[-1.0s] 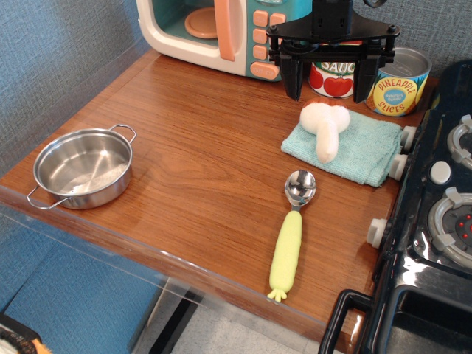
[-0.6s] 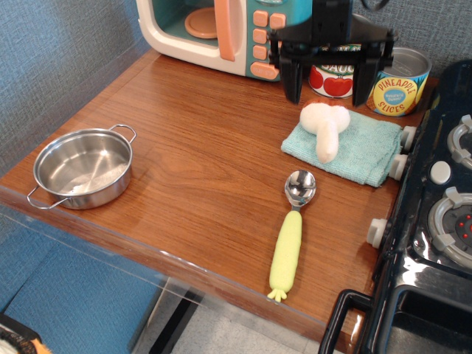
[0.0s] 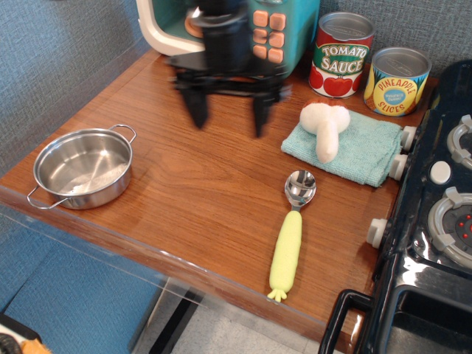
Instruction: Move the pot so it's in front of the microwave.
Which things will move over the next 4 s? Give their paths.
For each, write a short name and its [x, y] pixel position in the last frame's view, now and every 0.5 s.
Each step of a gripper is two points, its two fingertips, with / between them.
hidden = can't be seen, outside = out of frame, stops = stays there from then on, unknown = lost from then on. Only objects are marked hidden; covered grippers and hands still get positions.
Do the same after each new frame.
small silver pot: [83, 167] [83, 167] [83, 167] [75, 169] [66, 171] [93, 142] [134, 94] [141, 92] [145, 92]
black robot gripper: [200, 128]/[259, 136] [127, 144]/[172, 160] [81, 171]/[128, 194] [86, 181]/[117, 197] [91, 192]/[107, 199] [123, 157]/[135, 162] [165, 104]/[176, 108] [171, 105]/[183, 109] [170, 80]/[203, 82]

